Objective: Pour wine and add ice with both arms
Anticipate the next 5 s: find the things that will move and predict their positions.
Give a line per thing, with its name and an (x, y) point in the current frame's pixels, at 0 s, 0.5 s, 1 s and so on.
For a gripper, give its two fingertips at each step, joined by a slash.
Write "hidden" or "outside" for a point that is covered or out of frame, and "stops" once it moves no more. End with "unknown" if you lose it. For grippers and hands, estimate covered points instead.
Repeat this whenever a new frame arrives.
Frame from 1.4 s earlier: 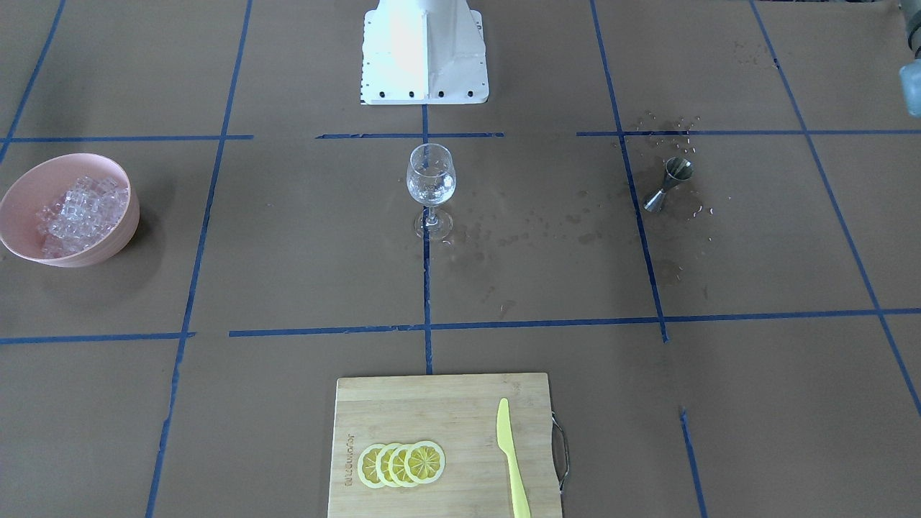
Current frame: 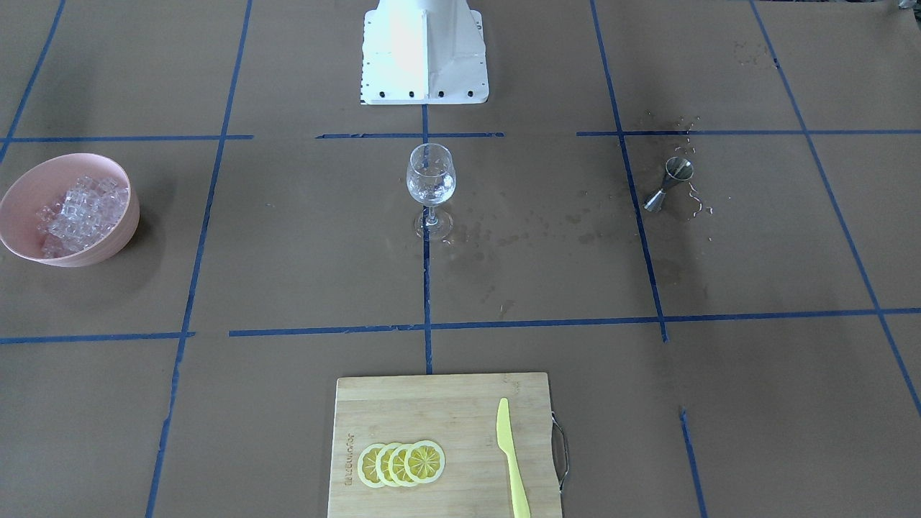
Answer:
clear ice cube: (71, 211) (71, 211) (71, 211) (71, 211) (71, 211) (88, 206) (135, 191) (181, 175) (258, 162) (351, 149) (428, 141)
robot's right gripper: outside outside (59, 192)/outside (80, 209)/(33, 214) (85, 215)/(44, 219) (73, 218)/(58, 220) (67, 216)/(51, 218) (131, 194)/(112, 197) (260, 158)/(242, 160) (381, 142)/(364, 143) (432, 141)/(416, 142)

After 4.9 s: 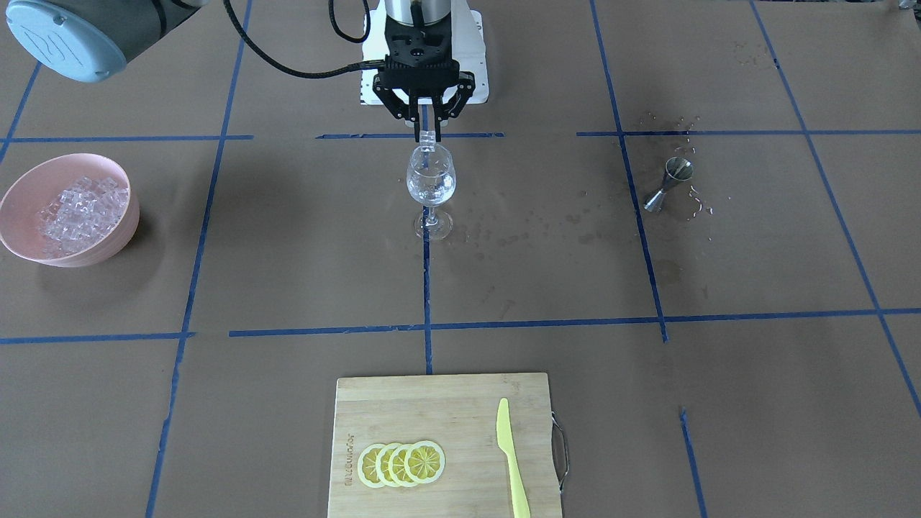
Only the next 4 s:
clear ice cube: (427, 138) (429, 156) (430, 174) (430, 183) stops
robot's right gripper: (426, 140)/(410, 141) (438, 148)/(421, 148) (450, 145)/(407, 145) (415, 155)/(351, 157) (234, 203)/(158, 214) outside outside outside outside

